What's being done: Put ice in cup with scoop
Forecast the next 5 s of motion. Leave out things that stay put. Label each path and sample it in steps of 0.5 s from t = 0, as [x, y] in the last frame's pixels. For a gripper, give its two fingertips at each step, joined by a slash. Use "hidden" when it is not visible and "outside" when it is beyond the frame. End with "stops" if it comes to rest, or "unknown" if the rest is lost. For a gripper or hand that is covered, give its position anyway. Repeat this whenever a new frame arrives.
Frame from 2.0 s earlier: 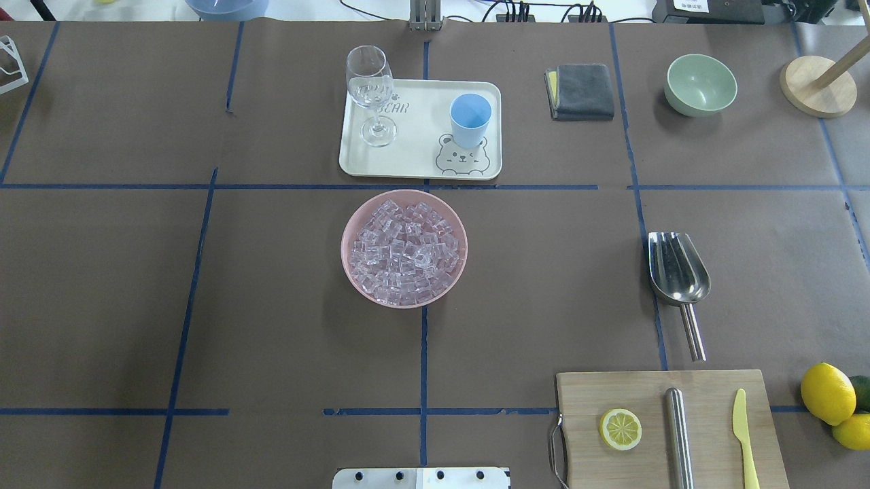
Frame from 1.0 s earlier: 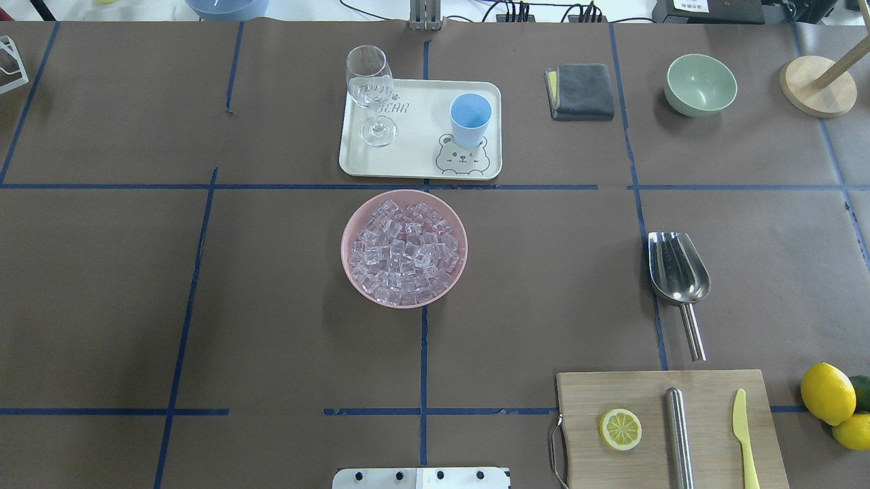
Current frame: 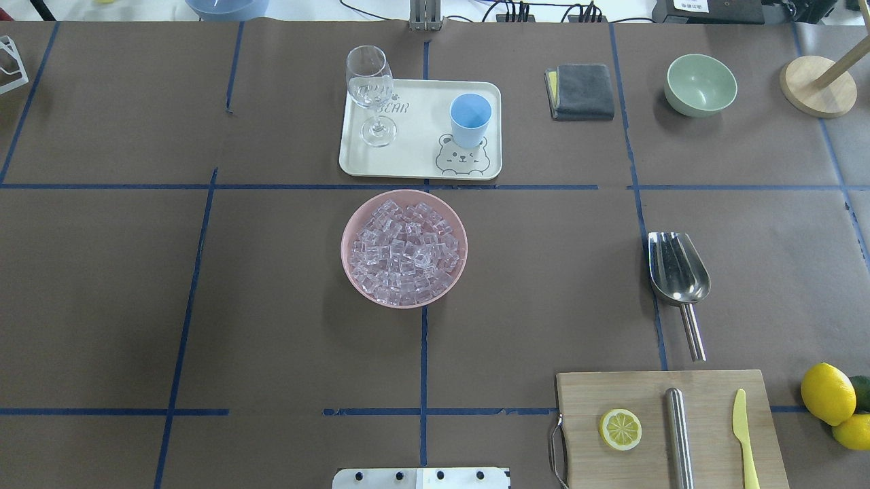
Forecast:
robot's left gripper: outside outside outside/[25, 116] [71, 98]/[89, 143] [195, 158]/[198, 206] [278, 213]/[273, 260] [325, 236]/[320, 283] [335, 242]/[332, 290] [349, 244]/[346, 293] [356, 245]/[356, 293] [355, 246]/[356, 294]
robot's right gripper: outside outside outside outside outside outside outside outside outside outside [829, 189]/outside

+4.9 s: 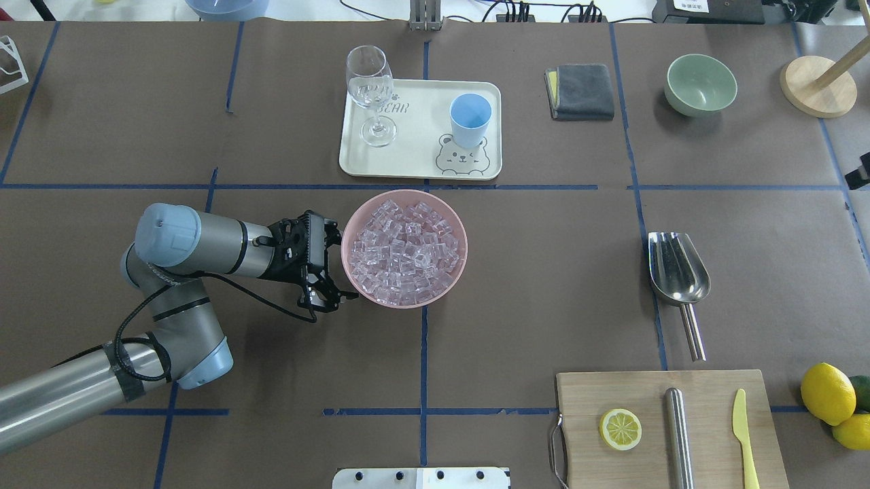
metal scoop: [680, 281] [680, 281] [680, 281] [680, 281] [680, 281] [680, 281] [678, 280] [650, 261] [604, 240] [531, 234] [507, 254]
robot's right gripper: [848, 185]/outside [768, 228]/[823, 231] [725, 285]/[780, 288] [690, 323]/[744, 323] [666, 335]/[718, 335] [670, 343]/[706, 343] [682, 345]/[694, 345] [676, 332]/[688, 331] [633, 310]/[644, 305] [581, 300]/[592, 291] [572, 305]/[581, 293]

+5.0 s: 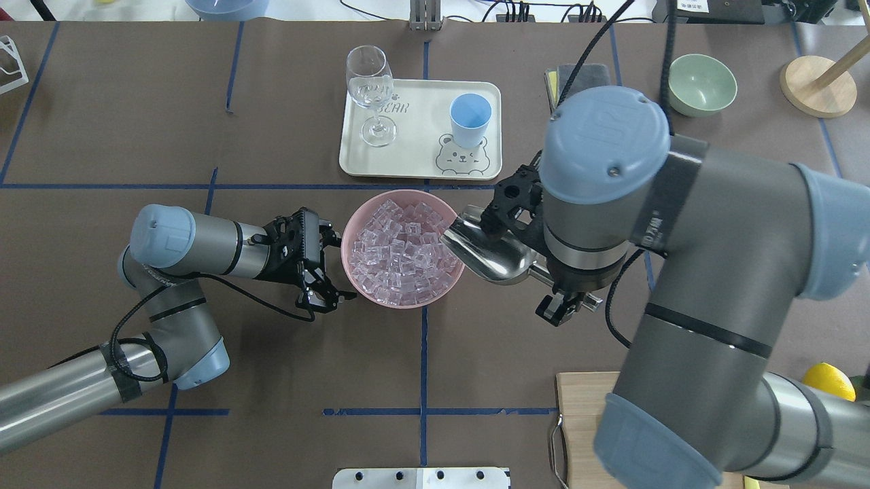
metal scoop: [504, 255] hidden hidden hidden hidden hidden hidden hidden hidden [412, 254] [422, 260]
robot's right gripper: [571, 305]/[580, 293] [542, 295]/[550, 282] [511, 284]/[520, 272] [519, 295]/[528, 283] [516, 315]/[524, 301] [506, 310]/[513, 297] [495, 300]/[501, 287] [485, 294]/[492, 282] [480, 291]/[487, 280] [475, 290]/[482, 279] [490, 294]/[496, 284]

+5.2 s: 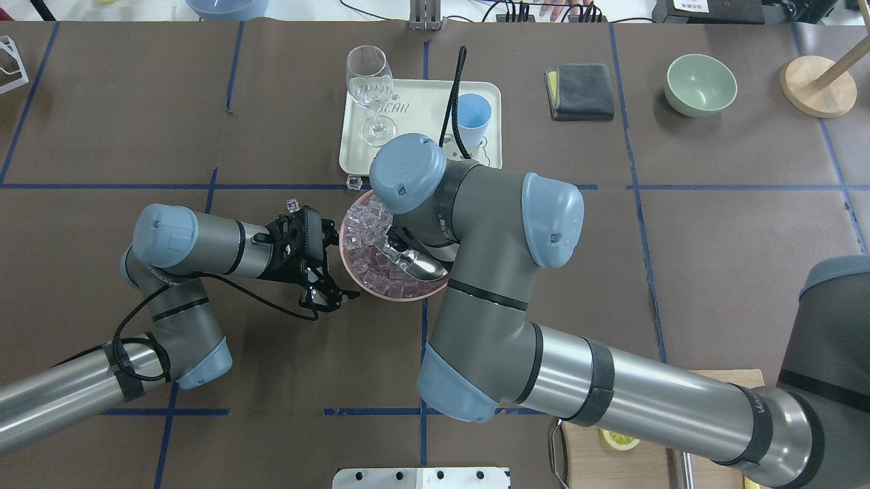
metal scoop: [427, 264] [431, 236] [453, 191] [481, 142] [484, 103] hidden hidden hidden hidden hidden hidden
robot's right gripper: [493, 295]/[499, 284] [499, 281]/[506, 270] [514, 256]/[524, 247] [528, 219]/[541, 213] [517, 177]/[530, 172] [534, 161]/[545, 154] [566, 156]/[575, 147] [589, 147]/[598, 136] [601, 136]/[609, 124] stops

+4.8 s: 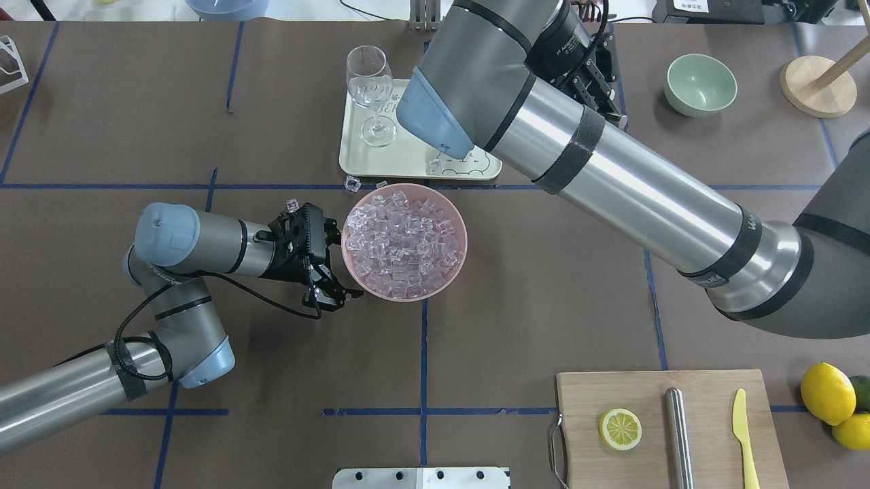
metal scoop: hidden hidden hidden hidden [667, 155] [685, 183] [692, 225] [684, 251] [674, 270] [669, 279] [668, 283]
robot's right gripper: [604, 132]/[612, 120] [603, 131]/[611, 119] [606, 130]/[615, 120] [627, 156]/[640, 149] [671, 211]/[684, 208] [711, 260]/[726, 258] [700, 298]/[714, 298] [692, 324]/[705, 324] [676, 340]/[689, 340] [669, 347]/[681, 348] [671, 351]/[683, 352]

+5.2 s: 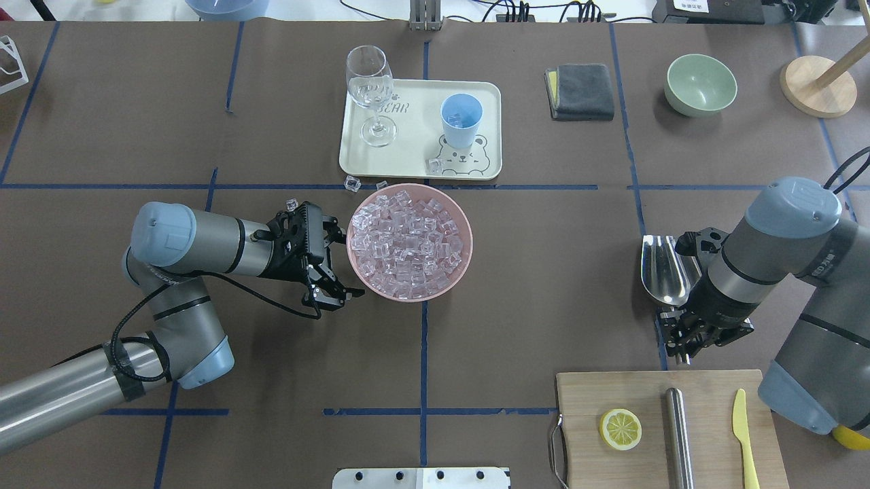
robot's left gripper: [358, 243]/[362, 291] [358, 243]/[362, 291] [355, 241]/[359, 288] [349, 236]/[354, 283] [329, 219]/[335, 266] [259, 156]/[270, 199] [149, 84]/[166, 127] outside/[24, 79] outside outside outside
robot's right gripper: [668, 352]/[684, 353] [653, 334]/[702, 338] [700, 261]/[753, 261] [821, 207]/outside outside outside outside outside outside outside outside

